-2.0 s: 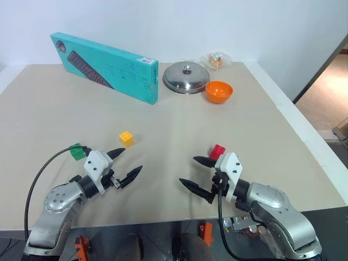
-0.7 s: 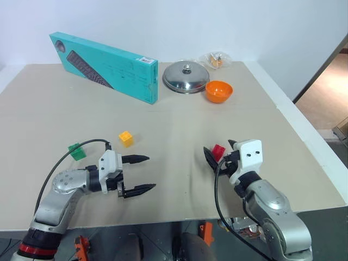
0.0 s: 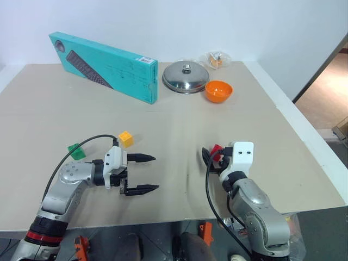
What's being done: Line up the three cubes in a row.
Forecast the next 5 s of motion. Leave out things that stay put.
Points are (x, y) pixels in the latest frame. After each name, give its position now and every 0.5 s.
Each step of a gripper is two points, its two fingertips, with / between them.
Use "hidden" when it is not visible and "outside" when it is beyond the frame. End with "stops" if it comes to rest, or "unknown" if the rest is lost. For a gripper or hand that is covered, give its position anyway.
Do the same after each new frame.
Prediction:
red cube: (217, 152) (215, 151) (212, 149) (186, 151) (168, 159) (165, 170) (164, 170) (162, 171) (164, 170) stops
left gripper: (156, 159)/(159, 187) (156, 159)/(159, 187) (156, 160)/(159, 188) (150, 162)/(153, 188) (145, 163)/(150, 188) (142, 164)/(148, 190) (140, 166)/(146, 192) (137, 169)/(145, 194) (137, 169)/(145, 195) (136, 166)/(145, 192) (120, 149)/(135, 168)
right gripper: (226, 146)/(203, 147) (223, 146)/(203, 149) (219, 147)/(202, 150) (190, 145)/(179, 157) (169, 152)/(162, 166) (164, 162)/(162, 179) (162, 162)/(162, 178) (159, 164)/(161, 181) (158, 161)/(163, 181) (158, 153)/(162, 178) (162, 146)/(159, 174)

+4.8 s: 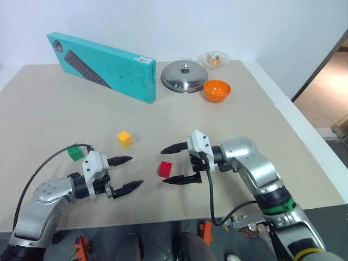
green cube: (76, 152) hidden hidden (76, 152) (77, 151) (93, 153) (124, 160) (138, 166) (136, 171) (135, 174) (134, 174)
left gripper: (133, 158)/(144, 181) (101, 137)/(122, 149) (72, 146)/(96, 147) (59, 150)/(85, 146) (69, 148)/(89, 146) (87, 151)/(102, 152) (121, 156)/(131, 164) (138, 161)/(143, 174) (137, 165)/(141, 179) (138, 163)/(140, 184) (124, 146)/(130, 167)
right gripper: (160, 153)/(162, 181) (164, 135)/(154, 165) (166, 133)/(155, 160) (167, 137)/(156, 164) (165, 145)/(157, 174) (167, 145)/(160, 175) (171, 148)/(164, 178) (174, 151)/(166, 180) (174, 152)/(167, 181) (174, 153)/(167, 183) (175, 154)/(168, 184)

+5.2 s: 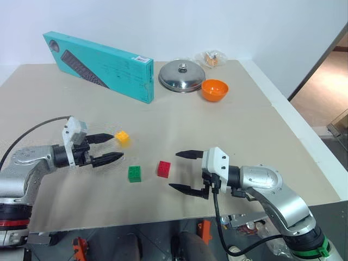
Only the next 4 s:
yellow cube: (125, 139) (125, 139) (122, 138) (121, 139) (109, 153) (107, 167) (107, 175) (109, 178) (109, 179)
left gripper: (114, 136)/(124, 154) (118, 129)/(131, 143) (119, 131)/(131, 141) (118, 135)/(130, 143) (107, 150)/(119, 160) (105, 163)/(117, 175) (107, 171)/(116, 183) (113, 168)/(116, 190) (112, 145)/(116, 168)
right gripper: (175, 154)/(169, 184) (177, 154)/(171, 183) (178, 153)/(171, 182) (171, 151)/(163, 181) (167, 157)/(162, 191) (168, 160)/(164, 194) (169, 162)/(165, 195) (169, 161)/(165, 194) (170, 154)/(165, 187)

